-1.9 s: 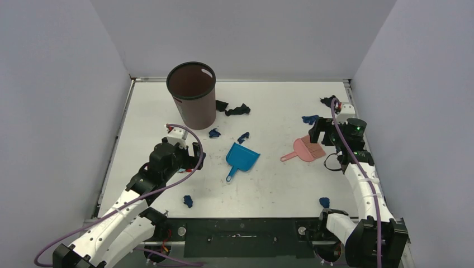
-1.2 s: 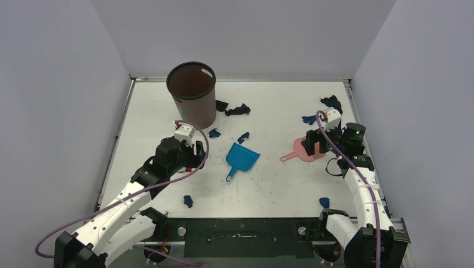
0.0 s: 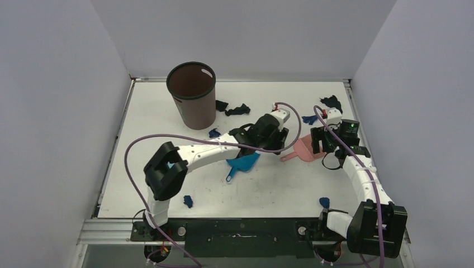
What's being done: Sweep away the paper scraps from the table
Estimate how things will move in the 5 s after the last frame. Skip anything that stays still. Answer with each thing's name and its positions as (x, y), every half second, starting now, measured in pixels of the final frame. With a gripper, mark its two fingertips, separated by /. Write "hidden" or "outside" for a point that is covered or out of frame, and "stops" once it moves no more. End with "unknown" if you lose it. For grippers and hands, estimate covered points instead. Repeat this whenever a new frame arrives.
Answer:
robot's left gripper: (274, 142)/(283, 147) (284, 150)/(297, 159) (287, 158)/(297, 167) (289, 181)/(298, 192) (241, 147)/(255, 156) (220, 150)/(236, 158) stops
robot's right gripper: (313, 144)/(331, 140) (317, 143)/(337, 140) (317, 144)/(338, 141) (317, 146)/(338, 143) (294, 154)/(313, 145) (291, 162)/(307, 149) (319, 162)/(337, 152) (322, 164)/(335, 154) (327, 153)/(334, 139) (325, 159)/(330, 147) (323, 163)/(328, 154)

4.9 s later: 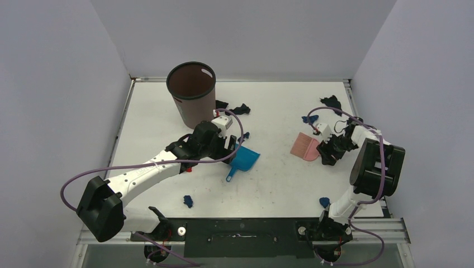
pink hand brush: (308, 149) (306, 150) (290, 151) (269, 155) (256, 167) (253, 172) (251, 169) (246, 179) stops
robot's left gripper: (220, 148)/(235, 154) (221, 148)/(236, 155) (222, 148)/(237, 155) (242, 165)/(250, 182) (249, 172)/(251, 189) (255, 177)/(255, 180) (245, 171)/(246, 174) (234, 177)/(235, 179) (238, 175)/(238, 177) (239, 173)/(239, 175) (238, 170)/(239, 172)
robot's right gripper: (323, 163)/(328, 154) (323, 162)/(325, 158) (305, 166)/(307, 162) (286, 163)/(287, 160) (274, 178)/(274, 175) (273, 182)/(273, 179) (276, 176)/(274, 161) (270, 156)/(270, 131) (266, 167)/(266, 147) (262, 164)/(262, 151) (262, 162)/(261, 154)

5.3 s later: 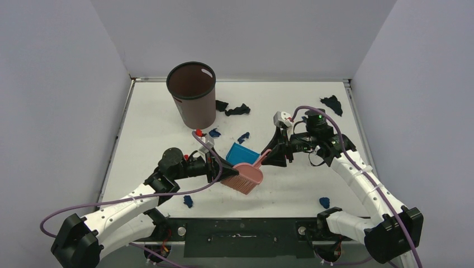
pink hand brush: (246, 176) (246, 175) (245, 175) (256, 158) (274, 134) (284, 129) (284, 127) (284, 129) (285, 130) (248, 148) (199, 168)
blue dustpan: (241, 160) (241, 160) (241, 160) (241, 160) (241, 160) (241, 160) (242, 160) (244, 162) (244, 151) (200, 140) (148, 132)
robot's left gripper: (238, 169)/(239, 171) (238, 168)/(239, 170) (238, 168)/(239, 170) (230, 155)/(237, 165) (216, 158)/(228, 163) (222, 164)/(234, 171) (229, 176)/(237, 182) (230, 175)/(235, 178) (232, 167)/(235, 170) (193, 150)/(198, 151) (155, 157)/(160, 156)
robot's right gripper: (261, 162)/(260, 154) (260, 161)/(260, 158) (261, 161)/(260, 157) (267, 151)/(267, 149) (286, 125)/(288, 124) (295, 126)/(297, 125) (295, 124)/(298, 123) (296, 125)/(298, 124) (296, 127)/(298, 126) (261, 144)/(262, 142) (199, 160)/(200, 157)

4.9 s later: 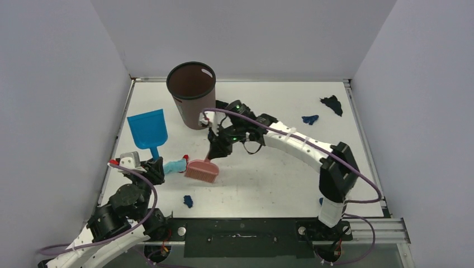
pink hand brush: (203, 168) (178, 167) (192, 163) (221, 153) (201, 175) (197, 192) (232, 157) (266, 131) (275, 116) (266, 120) (252, 132)
blue dustpan: (148, 132) (146, 131) (146, 129) (147, 128) (147, 128) (150, 128) (167, 128) (207, 133) (221, 155) (230, 168) (235, 169)
light blue paper scrap: (172, 168) (176, 167) (188, 165) (219, 158) (201, 182) (209, 177) (240, 158) (247, 150) (247, 150) (247, 150) (246, 154)
red paper scrap: (187, 164) (190, 163) (203, 161) (245, 149) (252, 149) hidden (253, 149) hidden (259, 145) (259, 145) (258, 150)
small dark blue paper scrap: (188, 201) (188, 201) (188, 201) (188, 201) (188, 201) hidden hidden (238, 148) stops
robot's left gripper: (157, 157)/(162, 156) (153, 155)/(158, 154) (155, 153)/(160, 152) (155, 152)/(160, 151) (155, 152)/(161, 151) (156, 152)/(161, 151) (169, 151)/(174, 152) (193, 155)/(197, 157) (205, 173)/(210, 176) (212, 181)/(216, 184) (218, 183)/(222, 185)
robot's right gripper: (208, 157)/(209, 154) (179, 152)/(180, 152) (200, 150)/(202, 149) (249, 138)/(251, 138) (210, 158)/(211, 157) (197, 177)/(199, 176) (241, 143)/(243, 142) (277, 118)/(278, 118) (278, 103)/(280, 101) (268, 111)/(270, 109) (245, 127)/(246, 125)

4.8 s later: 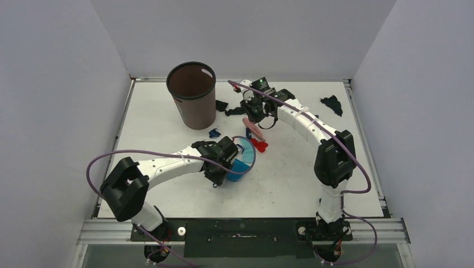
pink hand brush: (254, 127) (247, 143) (247, 147) (259, 125) (284, 121) (282, 133) (273, 137) (273, 141) (272, 140) (272, 140) (266, 141)
blue dustpan: (235, 170) (237, 168) (237, 168) (239, 158) (239, 151) (241, 143) (235, 110) (228, 74) (206, 63) (212, 62) (217, 85)
light blue paper scrap: (247, 150) (242, 163) (241, 167) (243, 158) (242, 154) (244, 146) (235, 113) (225, 76) (200, 69) hidden hidden
red paper scrap: (259, 145) (254, 161) (255, 164) (259, 155) (259, 149) (260, 140) (250, 104) (238, 64) (201, 53) hidden hidden
narrow dark blue paper scrap: (249, 133) hidden hidden (248, 145) (247, 142) (247, 134) (237, 99) (225, 64) hidden hidden hidden
robot's left gripper: (217, 182)/(220, 185) (222, 180)/(226, 182) (224, 178)/(228, 180) (227, 170)/(231, 172) (226, 168)/(230, 170) (228, 161)/(232, 163) (222, 132)/(227, 134) (224, 99)/(227, 99) (212, 84)/(212, 81) (213, 82)/(213, 80) (223, 111)/(225, 110)
robot's right gripper: (250, 120)/(252, 119) (241, 134)/(242, 133) (245, 132)/(247, 131) (265, 114)/(267, 113) (292, 111)/(294, 110) (291, 124)/(293, 123) (285, 130)/(287, 129) stops

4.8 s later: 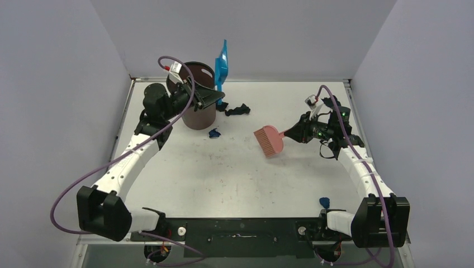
pink hand brush: (273, 140) (251, 144) (231, 146) (225, 129) (242, 132) (259, 123) hidden (237, 100) (223, 102) (226, 104) hidden
blue dustpan: (221, 70) (209, 115) (197, 153) (194, 156) (196, 158) (204, 161) (190, 159) (179, 159) (179, 160) (182, 162) (187, 164)
brown waste bin: (193, 95) (193, 95) (193, 95) (193, 95) (193, 95) (193, 95) (193, 95) (193, 95) (182, 97) (176, 99) (175, 99)
crumpled dark blue paper scrap: (214, 133) (214, 133) (214, 133) hidden (227, 137) (247, 135) (248, 135) (248, 135) hidden (248, 135) (250, 139)
robot's left gripper: (223, 95)/(224, 93) (208, 151)/(211, 151) (189, 175)/(193, 175) (186, 178)/(190, 178) (187, 178)/(191, 178) (193, 179)/(198, 179) (186, 182)/(190, 182) (169, 182)/(174, 181) (170, 183)/(175, 183) (172, 185)/(177, 185) (176, 187)/(180, 187)
robot's right gripper: (285, 132)/(287, 132) (281, 132)/(282, 131) (243, 133)/(244, 134) (238, 120)/(239, 121) (254, 124)/(256, 125) (270, 113)/(272, 113) (250, 101)/(251, 99) (241, 98)/(241, 96) (219, 104)/(219, 102) (220, 107)/(219, 105) (234, 119)/(233, 117)

